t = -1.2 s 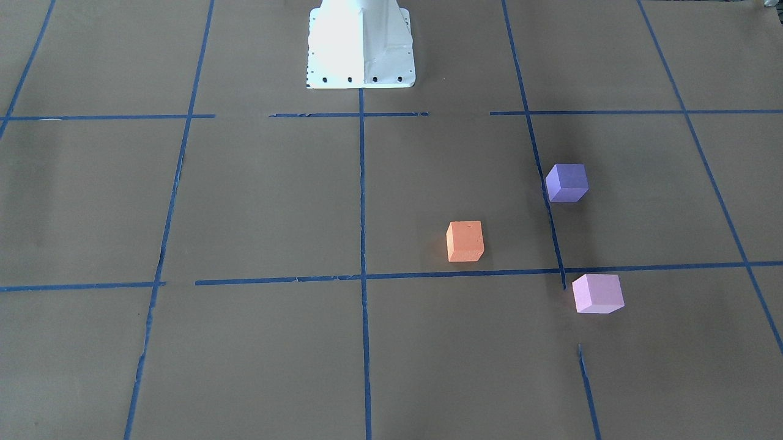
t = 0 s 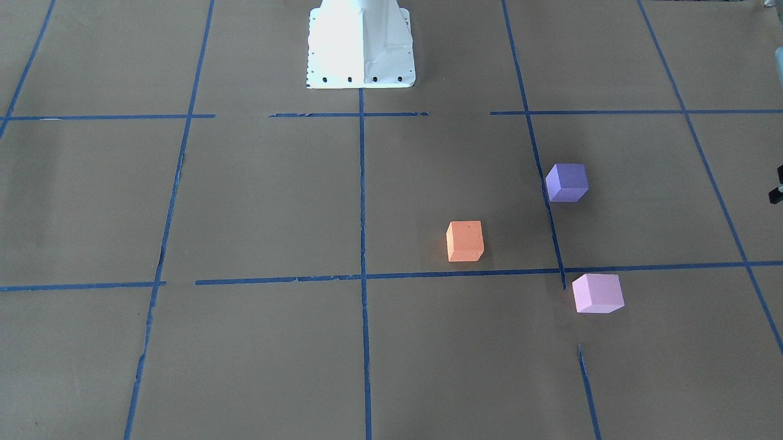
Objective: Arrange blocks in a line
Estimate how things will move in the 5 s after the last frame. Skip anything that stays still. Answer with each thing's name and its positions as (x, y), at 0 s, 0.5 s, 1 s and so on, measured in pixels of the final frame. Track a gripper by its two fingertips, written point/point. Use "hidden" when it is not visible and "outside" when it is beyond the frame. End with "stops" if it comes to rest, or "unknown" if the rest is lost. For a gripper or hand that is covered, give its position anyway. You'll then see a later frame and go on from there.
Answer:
orange block: (465, 241) (465, 241) (465, 241) (465, 241) (471, 244) (477, 247) (506, 246) (567, 239) (574, 237) stops
black robot gripper: outside outside outside (452, 236)/(488, 237) (457, 240)/(492, 241) (462, 243)/(495, 245) (491, 243)/(524, 245) (552, 236)/(586, 238) (559, 234)/(596, 236) (580, 231)/(624, 232) (617, 227)/(667, 227)

